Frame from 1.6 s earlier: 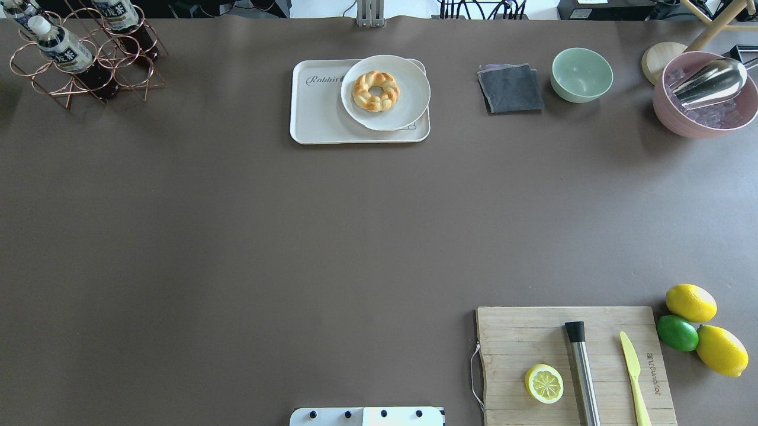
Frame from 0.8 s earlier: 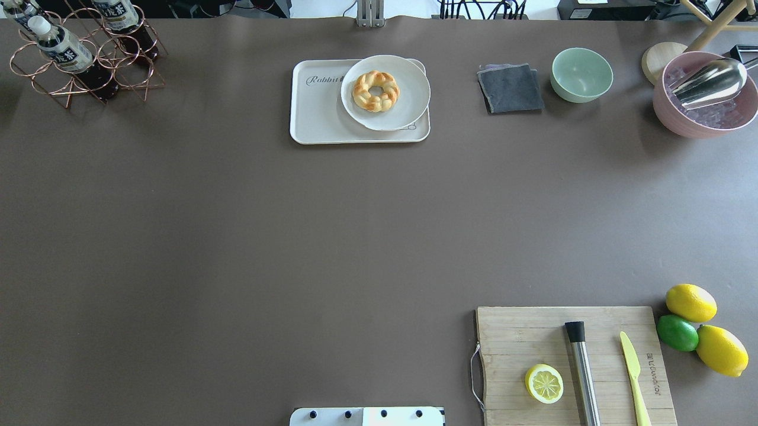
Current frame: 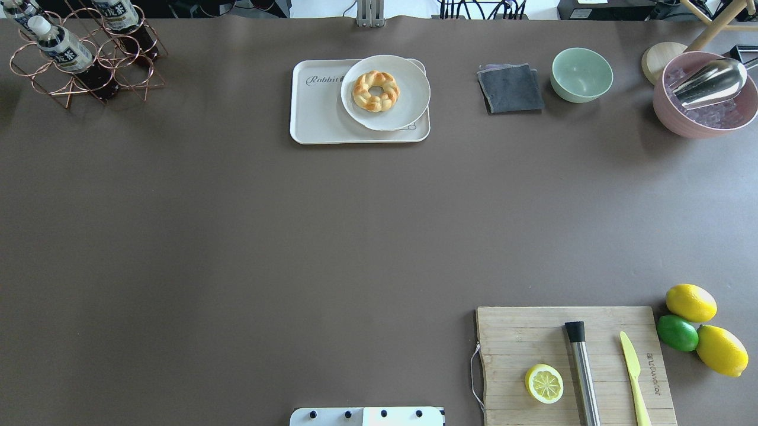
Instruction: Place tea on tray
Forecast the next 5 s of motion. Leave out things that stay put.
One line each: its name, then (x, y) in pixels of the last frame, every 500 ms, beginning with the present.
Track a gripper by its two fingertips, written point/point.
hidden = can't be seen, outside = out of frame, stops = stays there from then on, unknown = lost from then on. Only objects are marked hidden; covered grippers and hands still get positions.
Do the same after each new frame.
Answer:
left gripper: outside outside outside outside outside outside outside (28, 23)/(39, 5) (38, 30)/(50, 13) (50, 41)/(62, 23) (51, 41)/(61, 26)

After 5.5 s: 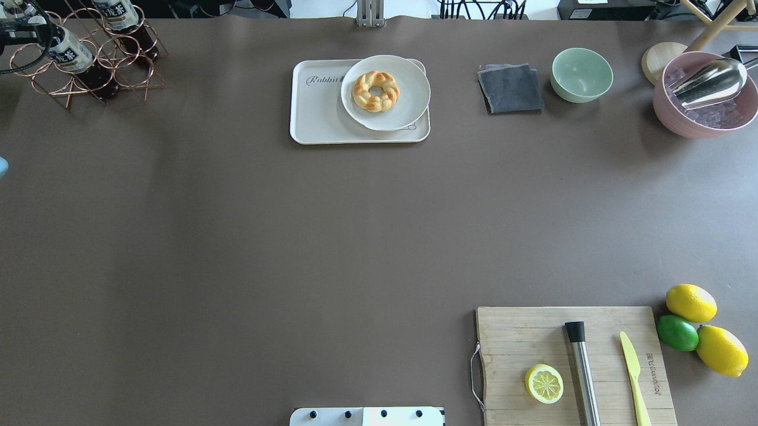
tea bottle with white cap: (77, 62) (76, 60) (66, 48) (47, 26) (30, 5) (58, 11) (166, 53) (239, 118) (312, 183) (357, 225) (354, 228)
left gripper: (50, 41)/(60, 28) (43, 37)/(53, 23) (37, 28)/(46, 14) outside outside outside (128, 13)/(137, 0) (213, 90)/(222, 76) (299, 168)/(307, 152) (353, 219)/(360, 202) (353, 225)/(361, 207)

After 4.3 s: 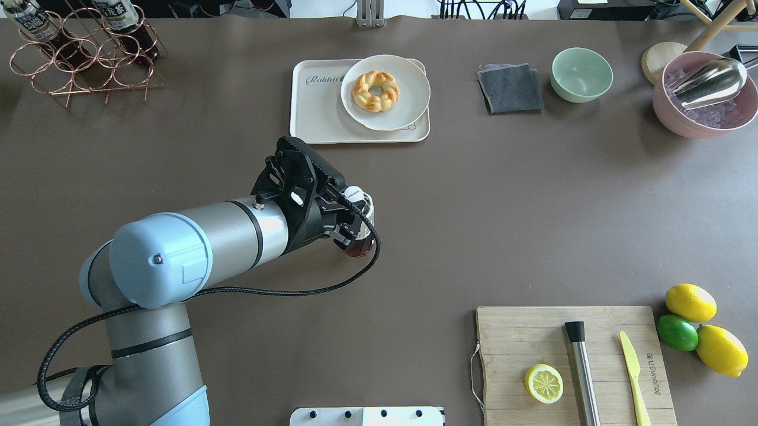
left gripper: (353, 217)/(360, 200) (353, 222)/(361, 205) (353, 228)/(362, 210) (350, 237)/(360, 214) (310, 228)/(321, 202) (196, 182)/(207, 168) (59, 155)/(65, 147) outside outside outside outside
right gripper: outside outside outside outside outside outside outside outside (604, 111)/(602, 102) (437, 164)/(426, 150) (357, 223)/(358, 200)

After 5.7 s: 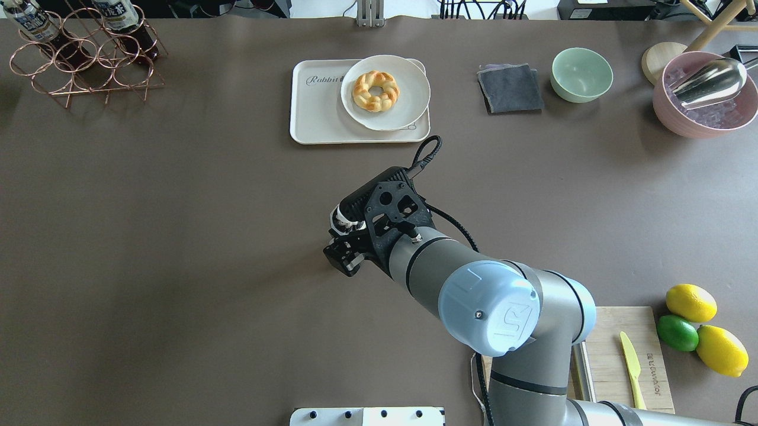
tea bottle with white cap: (351, 232) (351, 232) (351, 232) (351, 232) (349, 225) (334, 154) (314, 113) (312, 91) (310, 80) (310, 85) (310, 91)
right gripper: (328, 251)/(352, 219) (323, 243)/(352, 212) (321, 235)/(352, 208) (335, 227)/(351, 213) (334, 219)/(349, 205) (319, 137)/(334, 125) (293, 89)/(309, 81) (292, 65)/(309, 57) (291, 51)/(309, 44) (292, 56)/(310, 49) (292, 64)/(311, 57)

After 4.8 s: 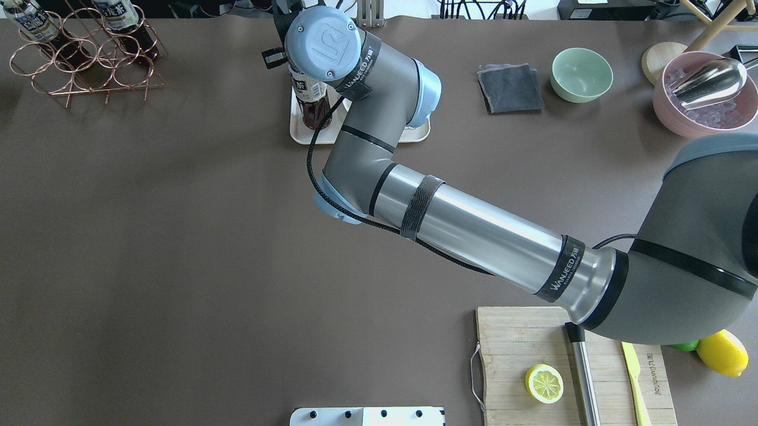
right gripper: (293, 63)/(310, 56) (283, 61)/(312, 52) (262, 44)/(315, 26) (340, 37)/(350, 12) (529, 71)/(522, 45) (694, 120)/(689, 99) outside outside outside outside outside

